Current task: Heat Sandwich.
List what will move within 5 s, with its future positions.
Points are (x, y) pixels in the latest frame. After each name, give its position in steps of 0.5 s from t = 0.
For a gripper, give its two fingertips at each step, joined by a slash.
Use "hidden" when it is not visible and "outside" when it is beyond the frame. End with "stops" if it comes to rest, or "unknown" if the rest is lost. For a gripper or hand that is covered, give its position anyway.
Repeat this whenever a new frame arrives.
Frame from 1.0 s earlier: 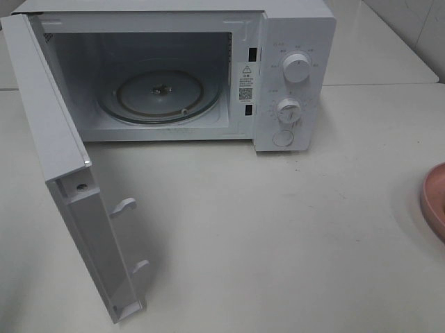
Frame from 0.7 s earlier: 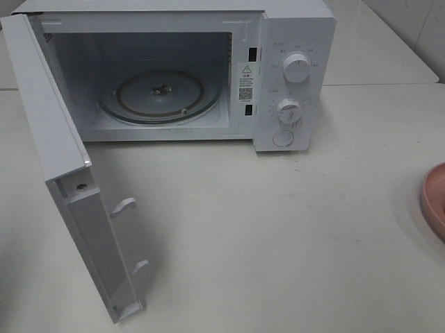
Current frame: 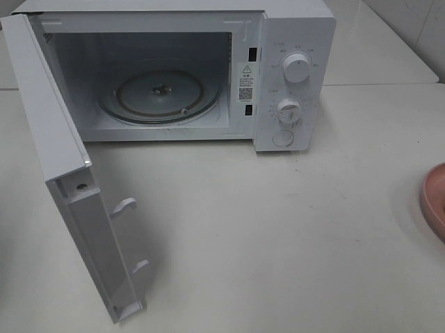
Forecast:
microwave door: (70, 162) (70, 162) (71, 162) (96, 149) (125, 126) (137, 99) (143, 87) stops
black robot gripper: outside outside outside (62, 149)/(50, 103) (113, 126)/(93, 85) (179, 105)/(149, 71) (224, 94)/(190, 63) (255, 88)/(221, 60) (259, 94)/(225, 65) (256, 102)/(222, 72) (253, 110)/(220, 80)

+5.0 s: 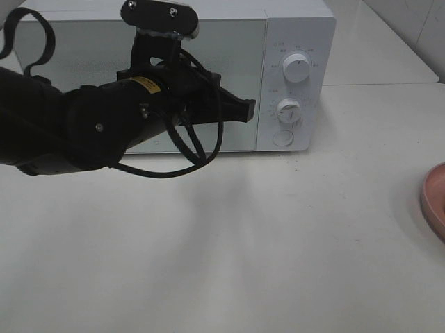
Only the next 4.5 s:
black robot gripper: (253, 110)/(220, 80) (244, 166)/(238, 143) (167, 177)/(158, 151) (84, 146)/(74, 123) outside outside outside outside outside outside

